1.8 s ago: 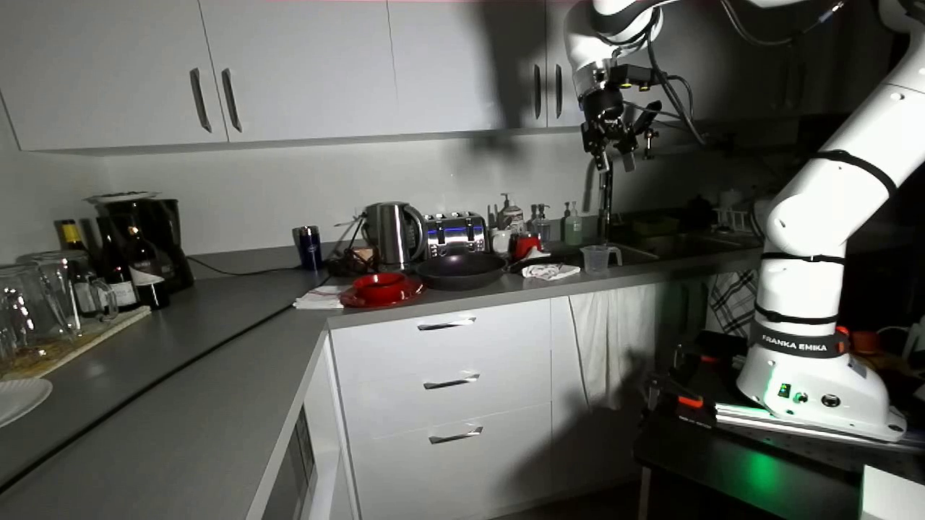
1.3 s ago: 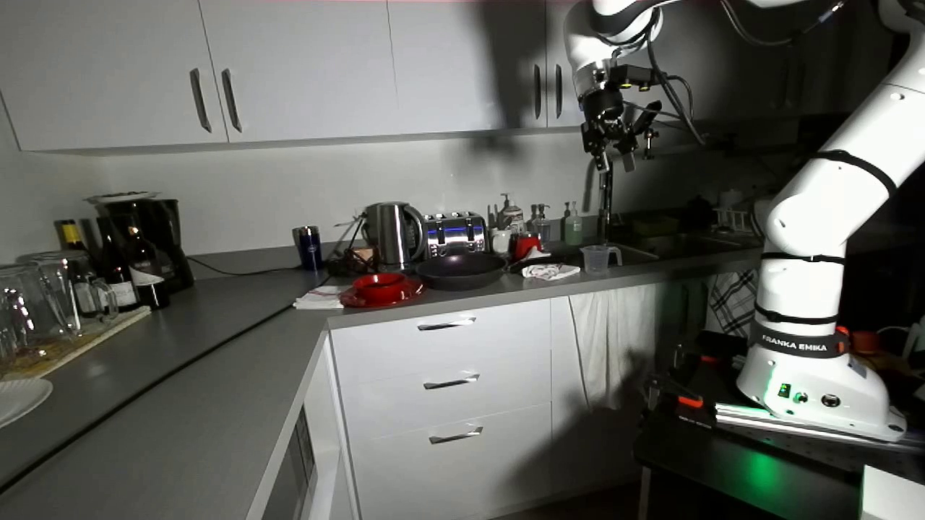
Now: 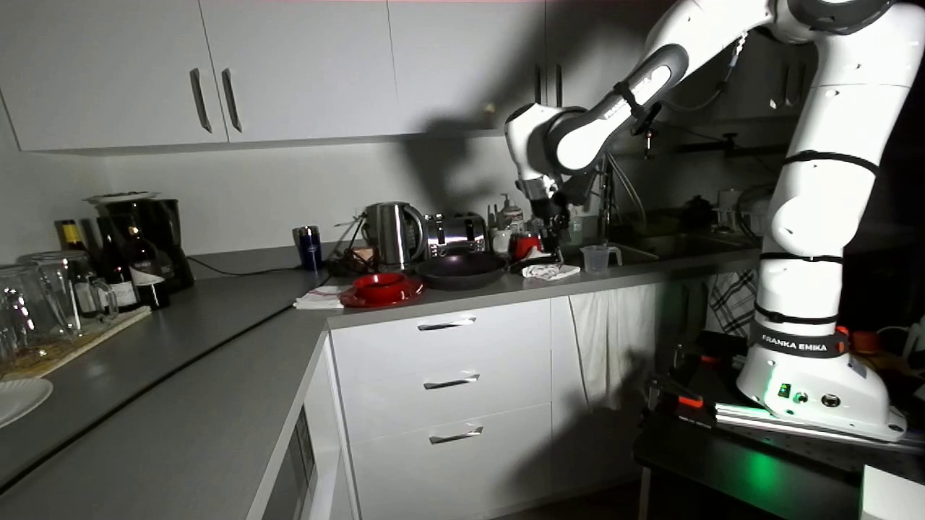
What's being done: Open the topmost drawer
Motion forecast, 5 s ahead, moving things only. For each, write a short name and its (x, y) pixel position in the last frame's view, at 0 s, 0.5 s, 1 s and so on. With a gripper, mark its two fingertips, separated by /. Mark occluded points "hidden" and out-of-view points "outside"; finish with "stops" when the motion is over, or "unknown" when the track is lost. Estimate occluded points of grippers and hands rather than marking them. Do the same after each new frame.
gripper: (567, 242)/(558, 262) (532, 254)/(534, 279) (495, 255)/(500, 284) (486, 270)/(487, 299) (486, 269)/(487, 298) (480, 278)/(482, 308) (470, 302)/(476, 334) (470, 291)/(477, 322) (483, 296)/(489, 326) (483, 300)/(488, 329) (467, 313)/(472, 342)

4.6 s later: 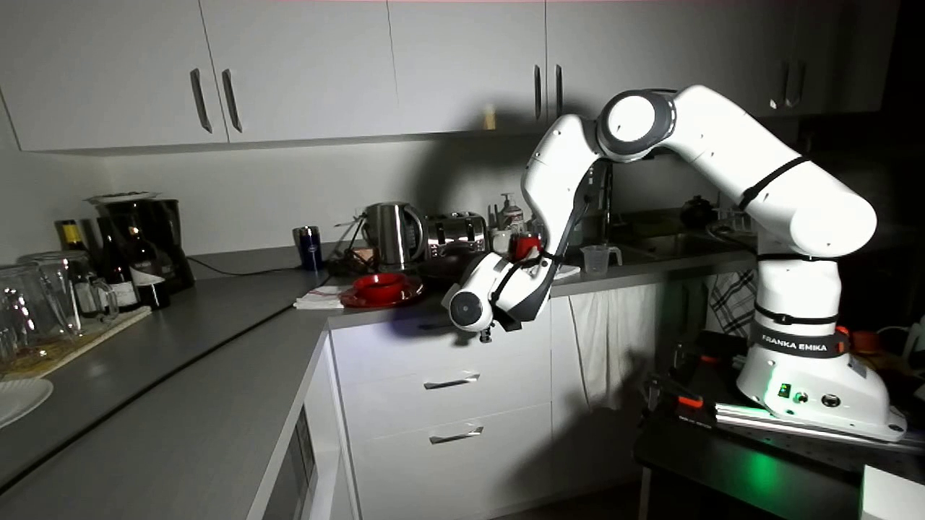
gripper: (480, 301)/(484, 330) (466, 314)/(471, 344) (456, 306)/(462, 335) (453, 306)/(461, 335) (454, 306)/(462, 335) (457, 309)/(464, 337) (459, 312)/(466, 340) (462, 319)/(466, 334) (462, 319)/(464, 324) stops

